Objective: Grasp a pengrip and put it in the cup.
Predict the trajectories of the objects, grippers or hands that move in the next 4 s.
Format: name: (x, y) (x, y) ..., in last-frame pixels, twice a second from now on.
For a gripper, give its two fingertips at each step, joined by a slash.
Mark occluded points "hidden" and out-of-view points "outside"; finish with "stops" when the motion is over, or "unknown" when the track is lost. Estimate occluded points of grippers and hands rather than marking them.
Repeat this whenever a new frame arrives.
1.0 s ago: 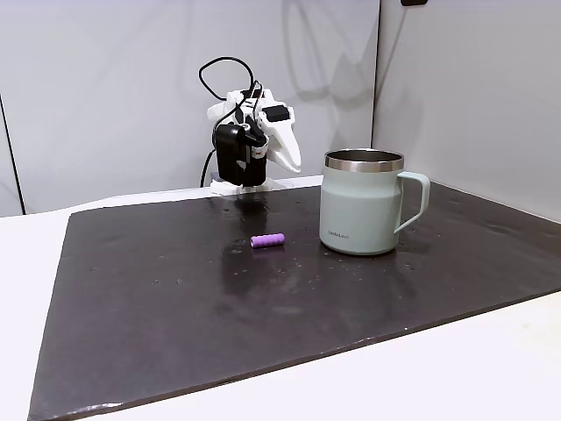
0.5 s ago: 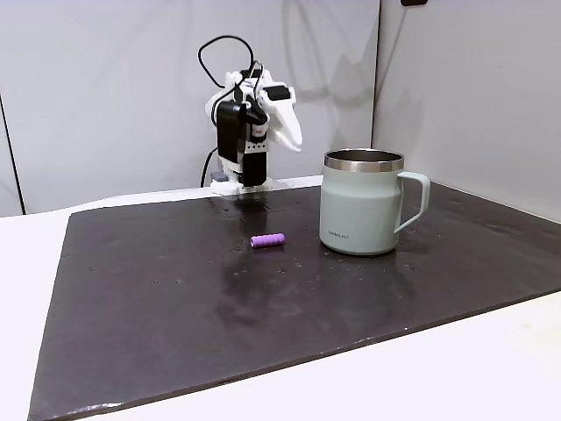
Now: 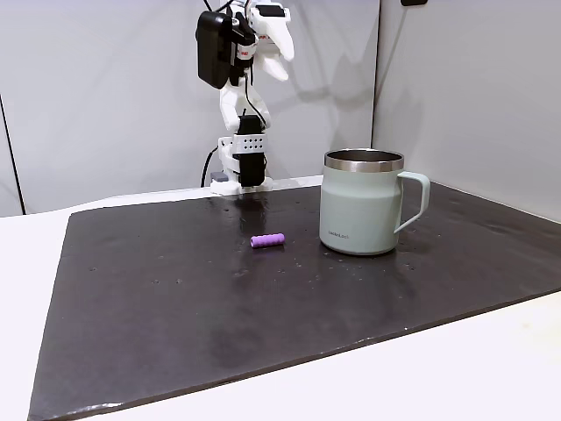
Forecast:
purple pen grip: (267, 240) (267, 240) (267, 240) (267, 240) (267, 230) (272, 173) (300, 105) (338, 123) (356, 138)
white robot gripper: (290, 60)/(285, 80) (286, 109)/(275, 124) (280, 168)/(268, 170) (275, 226)/(261, 216) (266, 237)/(258, 229) (269, 177)/(263, 172) (300, 107)/(291, 104) (340, 120)/(327, 119) (363, 127)/(345, 130)

